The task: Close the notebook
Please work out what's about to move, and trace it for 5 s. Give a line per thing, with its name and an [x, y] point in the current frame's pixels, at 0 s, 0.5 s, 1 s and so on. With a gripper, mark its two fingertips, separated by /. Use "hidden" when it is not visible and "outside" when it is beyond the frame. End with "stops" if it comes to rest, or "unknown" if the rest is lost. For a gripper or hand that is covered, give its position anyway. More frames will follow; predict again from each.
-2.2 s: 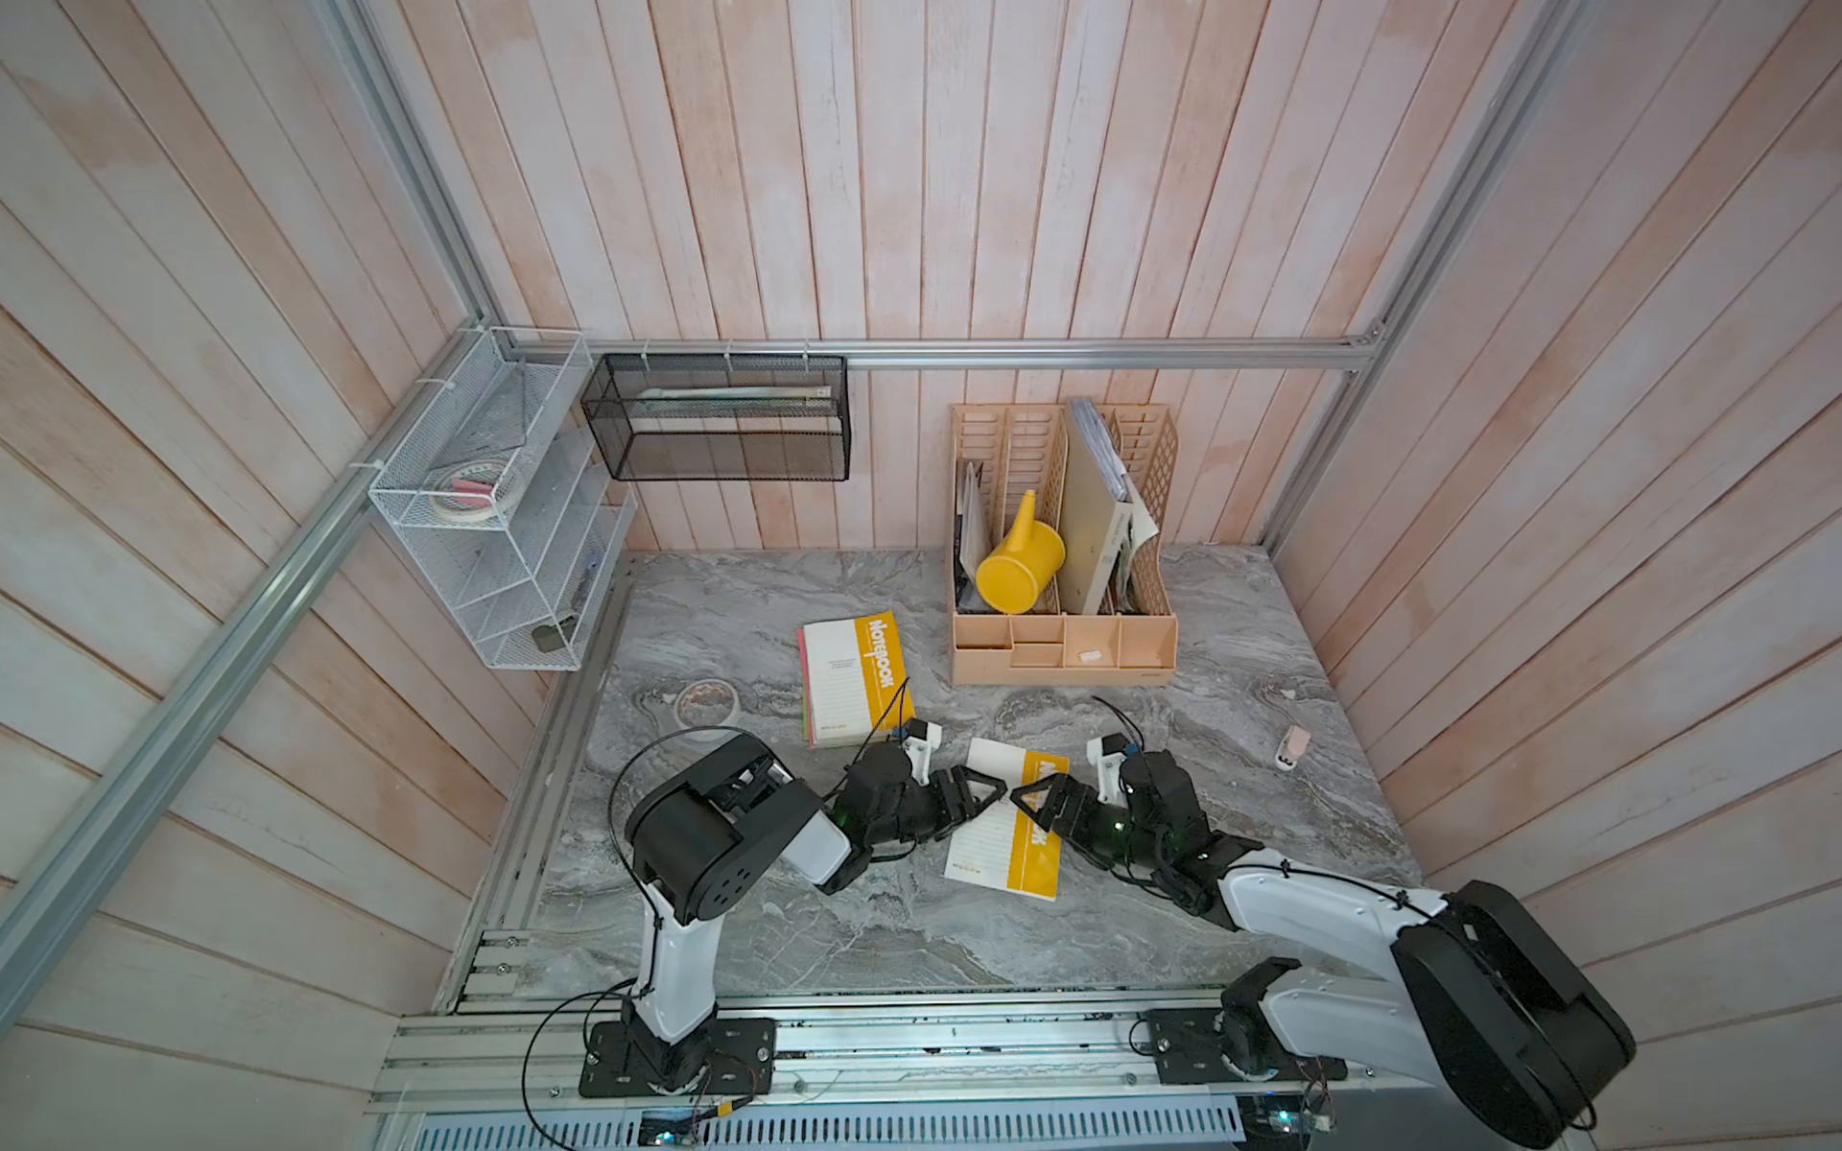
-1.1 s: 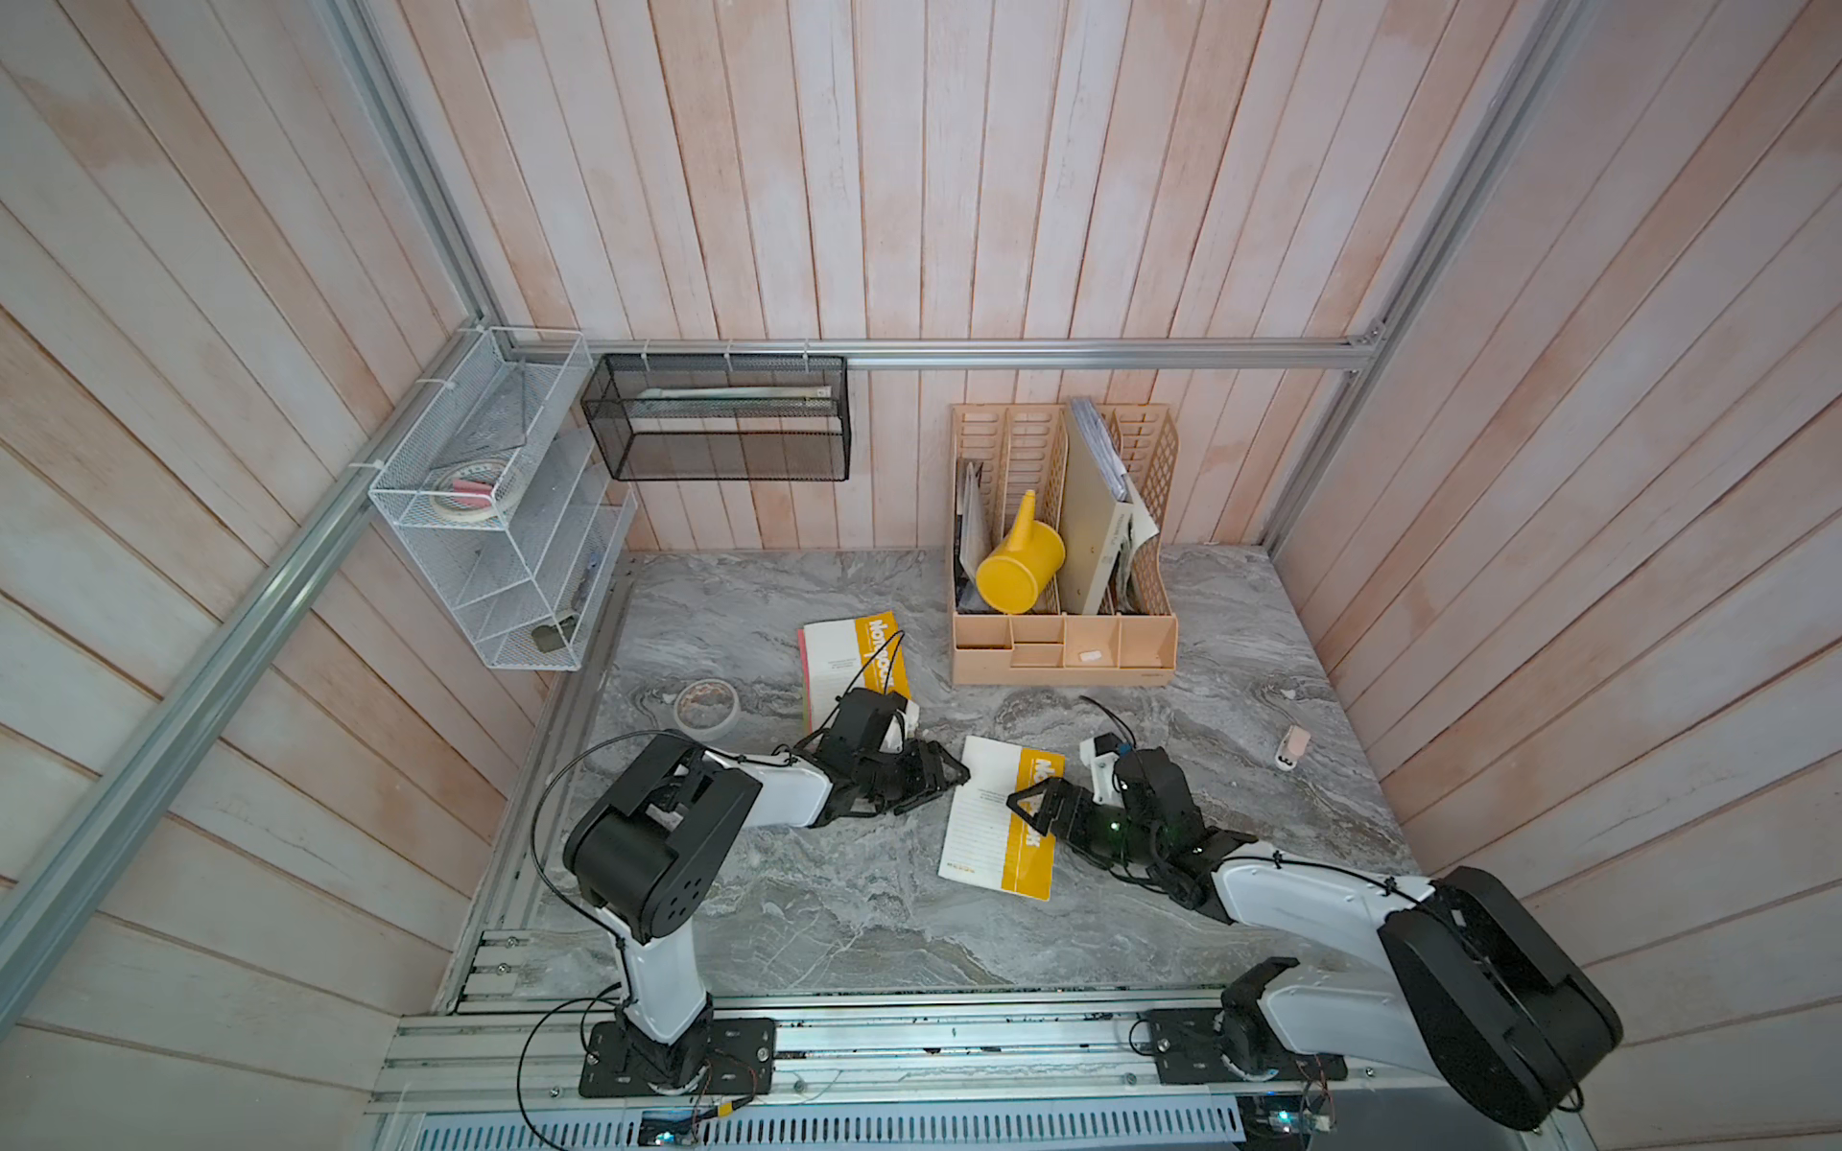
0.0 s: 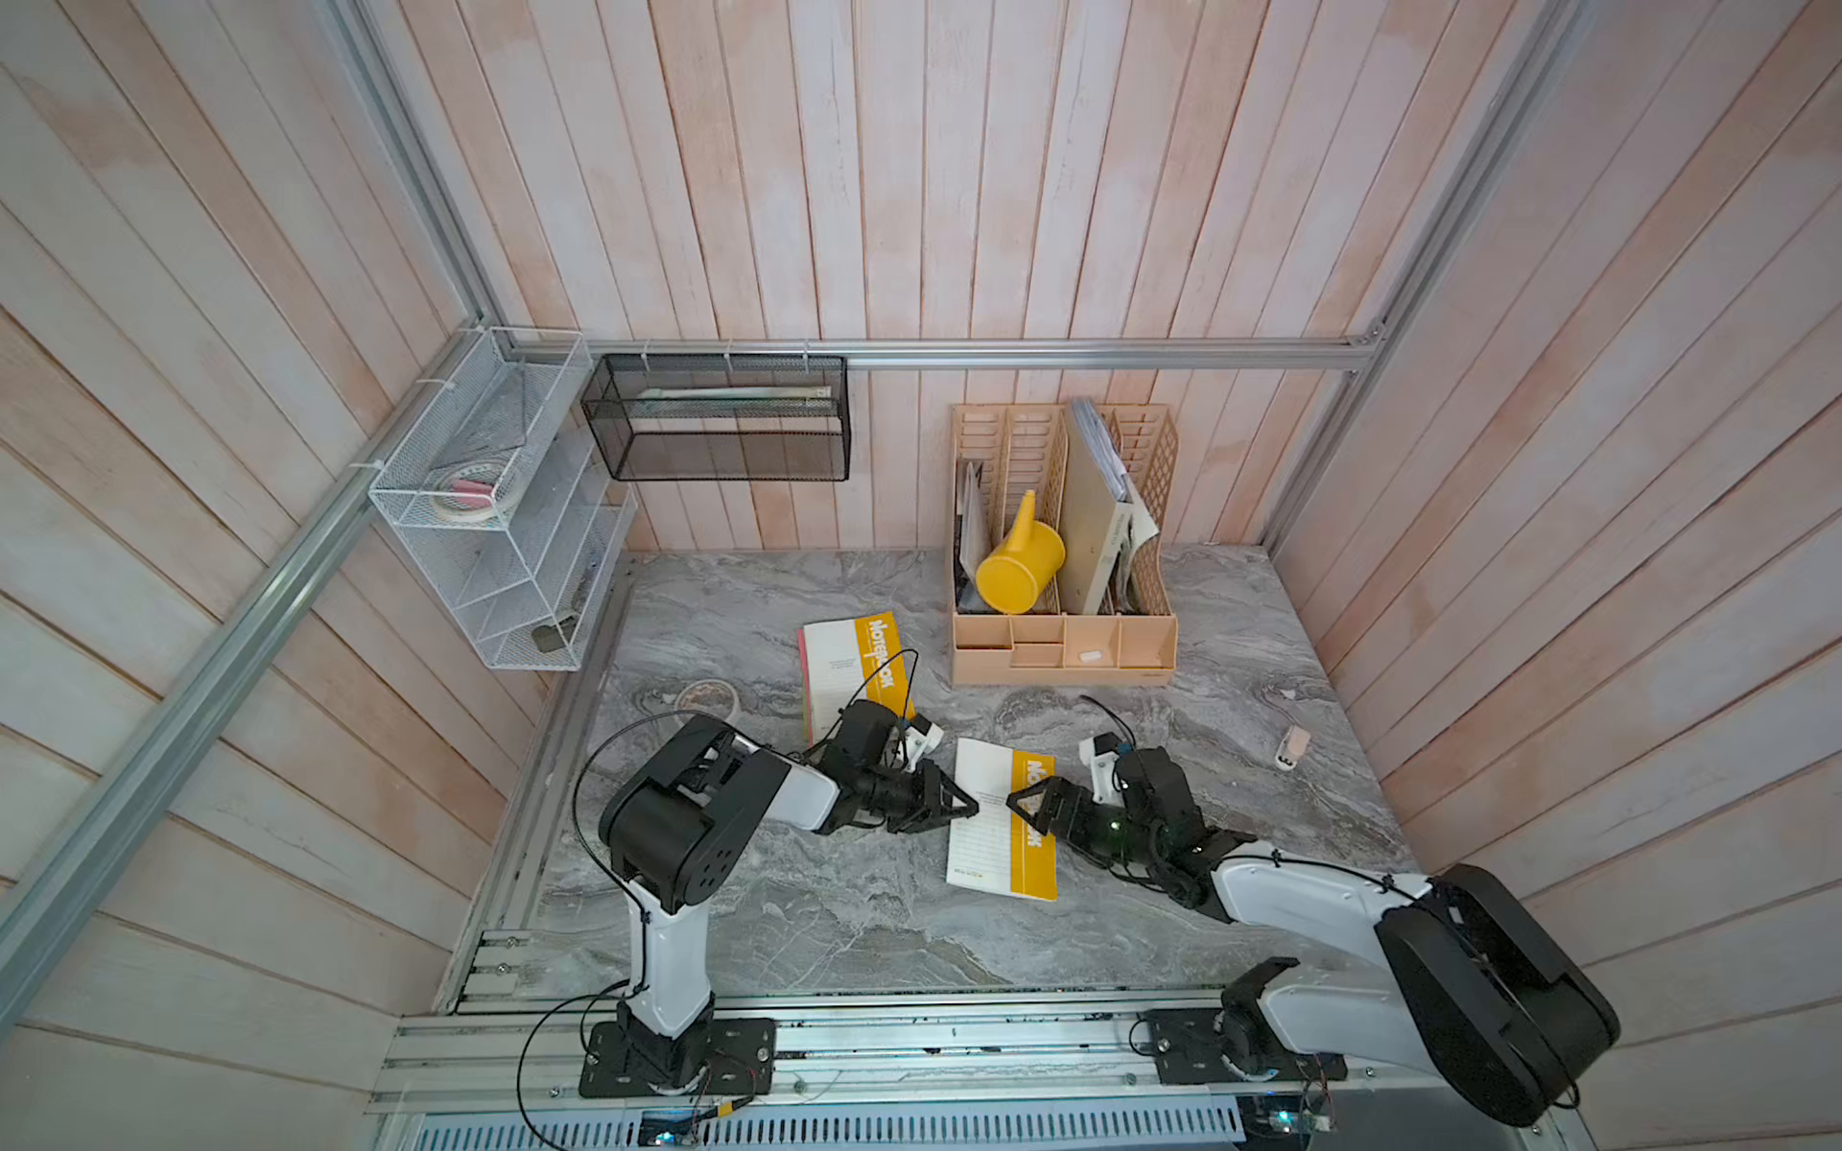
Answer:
white and yellow notebook: [1004, 817] [1004, 812] [982, 774] [942, 723] [900, 671] [869, 639] [867, 657] [866, 668] stops
robot's left gripper: [971, 813]/[978, 809] [977, 805]/[977, 805] [956, 770]/[956, 770] [887, 684]/[888, 684] [852, 644]/[853, 644] [839, 634]/[839, 634] [837, 653]/[837, 652] [836, 659]/[836, 659] [835, 670]/[837, 667] [828, 679]/[837, 668] [818, 679]/[831, 666]
robot's right gripper: [1009, 801]/[1050, 827] [1010, 803]/[1053, 828] [1015, 762]/[1061, 780] [1008, 752]/[1055, 767] [998, 737]/[1045, 752] [986, 723]/[1033, 739] [984, 727]/[1030, 743] stops

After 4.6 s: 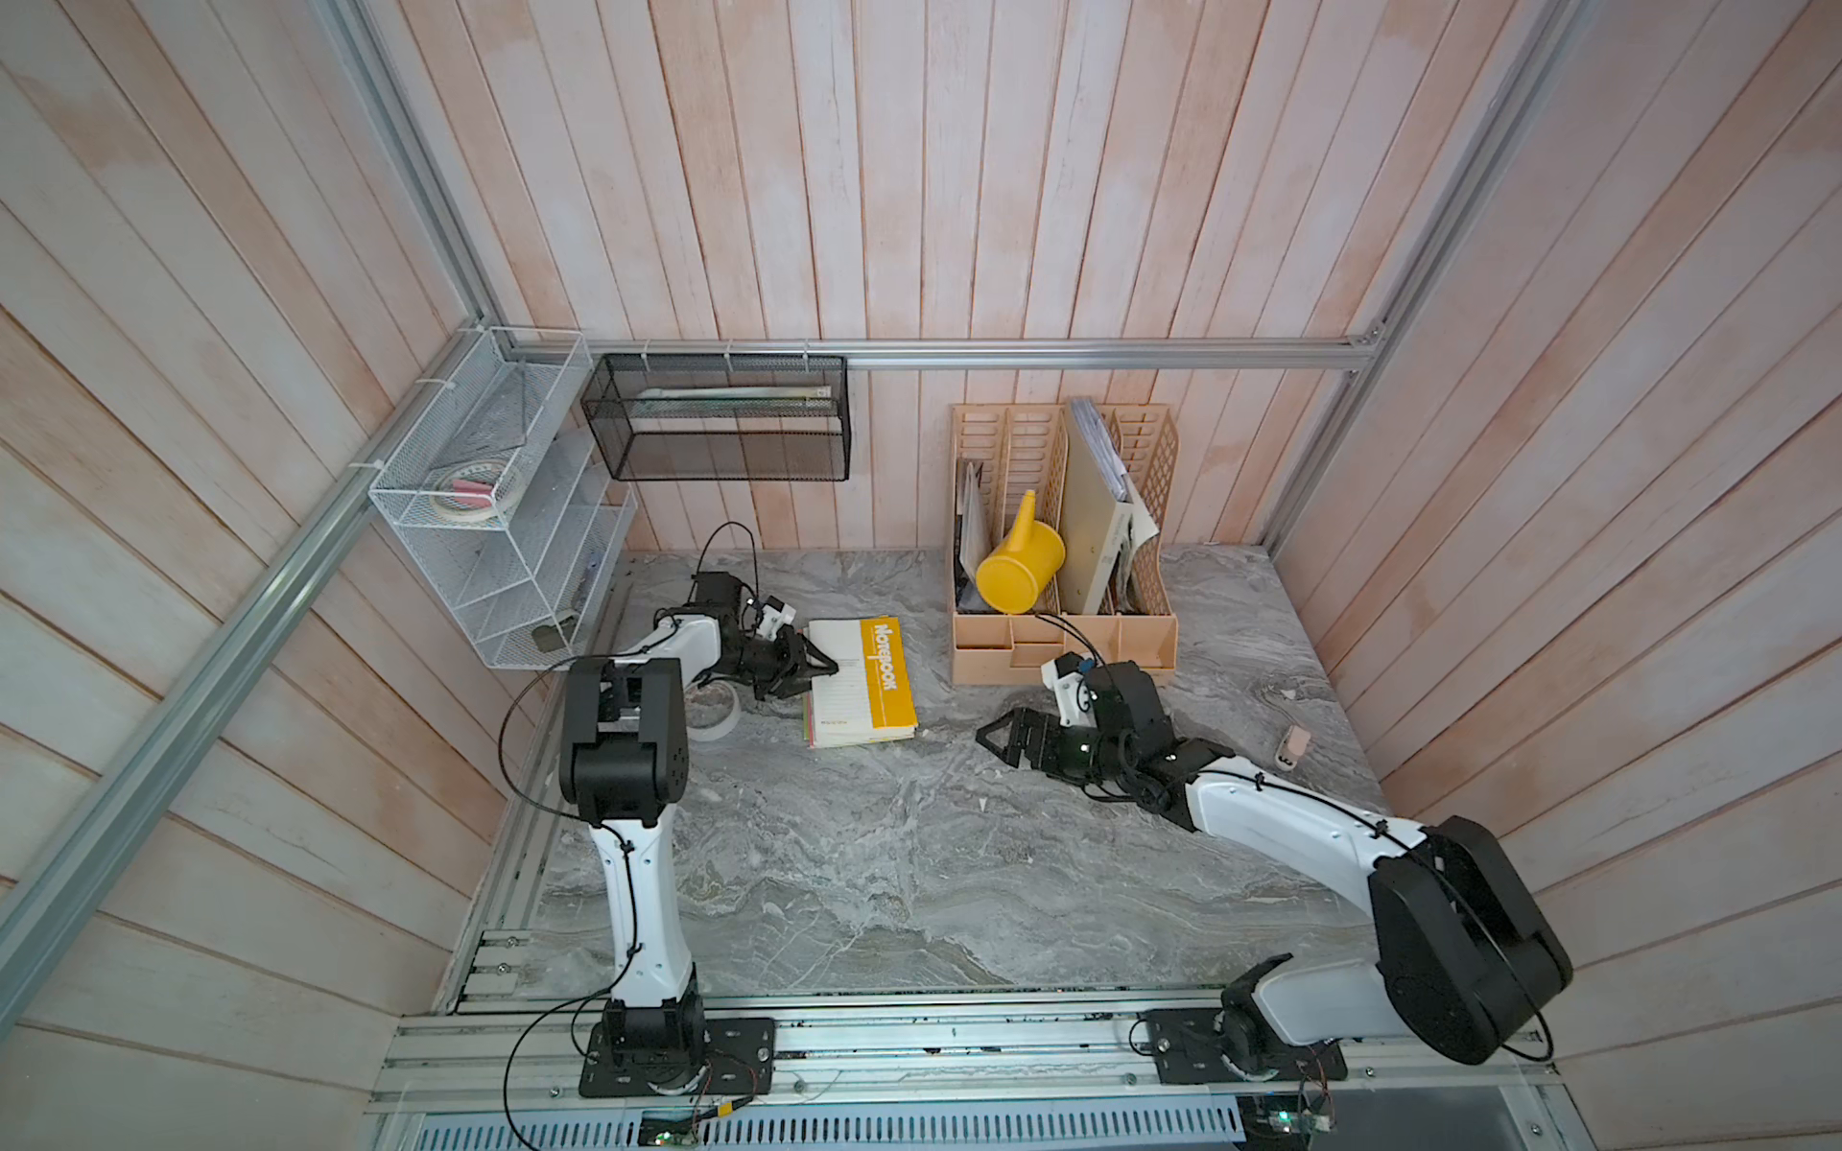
robot's left gripper: [827, 679]/[837, 668] [816, 677]/[829, 663] [758, 660]/[808, 633] [663, 629]/[734, 611] [655, 719]/[726, 703] [660, 734]/[730, 723] [660, 717]/[732, 710] [649, 708]/[720, 695] [653, 709]/[723, 696] [659, 711]/[730, 702] [671, 695]/[741, 691]
robot's right gripper: [977, 735]/[1022, 752] [977, 740]/[1022, 756] [982, 742]/[1026, 758] [1083, 718]/[1130, 739] [1173, 715]/[1245, 736] [1198, 722]/[1274, 742] [1185, 678]/[1258, 686] stops

